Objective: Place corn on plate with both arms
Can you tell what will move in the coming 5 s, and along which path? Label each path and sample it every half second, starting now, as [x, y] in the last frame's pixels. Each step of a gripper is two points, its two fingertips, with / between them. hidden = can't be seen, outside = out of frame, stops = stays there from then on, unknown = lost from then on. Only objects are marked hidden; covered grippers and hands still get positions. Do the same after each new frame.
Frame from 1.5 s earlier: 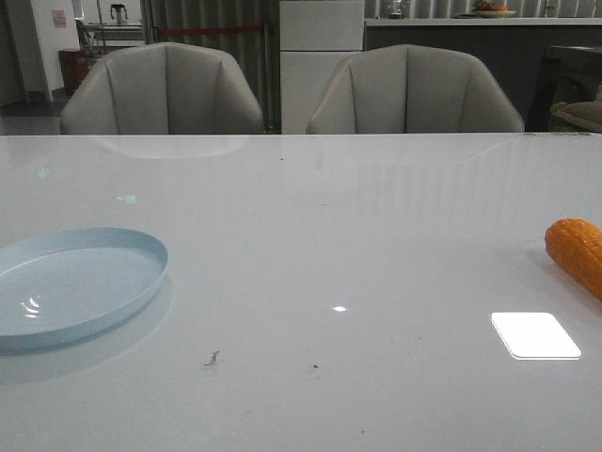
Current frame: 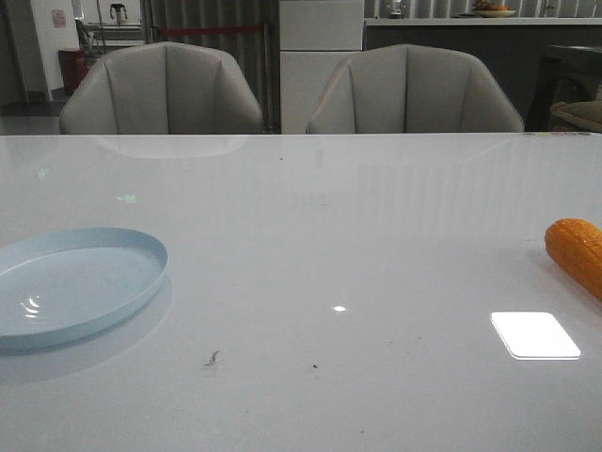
light blue plate: [56, 287] [56, 287] [56, 287] [56, 287] [56, 287] [56, 287] [56, 287] [56, 287] [59, 285] [71, 277] [105, 197]
robot's left gripper: outside outside outside outside outside outside outside outside outside/[8, 288] outside [8, 199]/[19, 198]

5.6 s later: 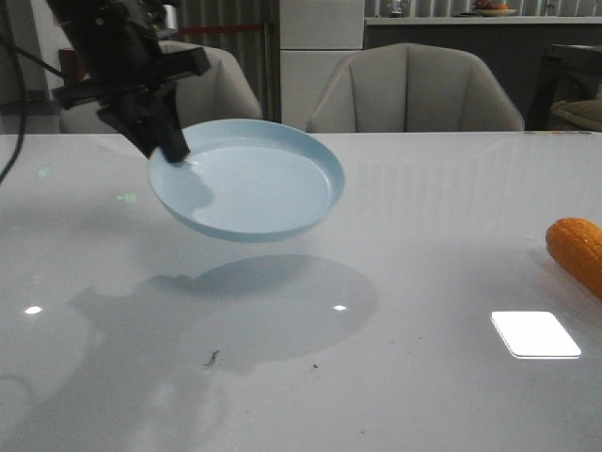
light blue plate: [246, 181] [309, 265] [309, 277] stops
orange corn cob: [594, 261] [594, 261] [594, 261] [594, 261] [594, 261] [594, 261] [594, 261] [576, 225] [553, 182] [491, 126] [369, 145]
robot's left gripper: [170, 173]/[180, 171] [225, 237]/[242, 236] [200, 236]/[241, 238] [205, 148]/[235, 149] outside outside outside stops
robot's right gripper: outside outside outside outside outside [556, 159]/outside [565, 229]/outside [561, 276]/outside [559, 263]/outside [449, 121]/[490, 120] [308, 138]/[348, 135]

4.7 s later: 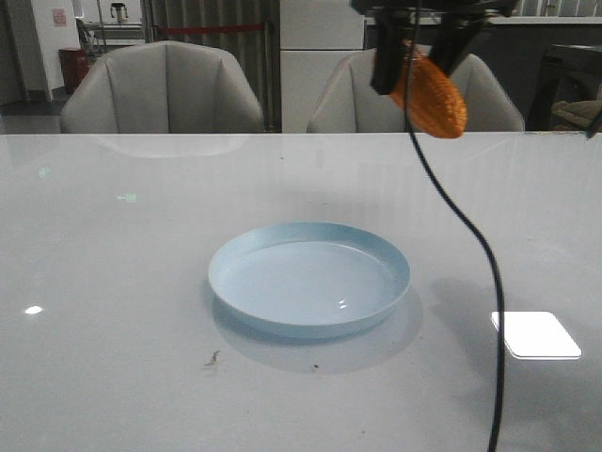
orange corn cob: [424, 91] [339, 174] [331, 251] [328, 254] [326, 256] stops
robot's right gripper: [383, 98]/[423, 97] [293, 178]/[333, 174] [288, 262]/[329, 255] [268, 208]/[314, 203] outside outside outside outside outside outside outside

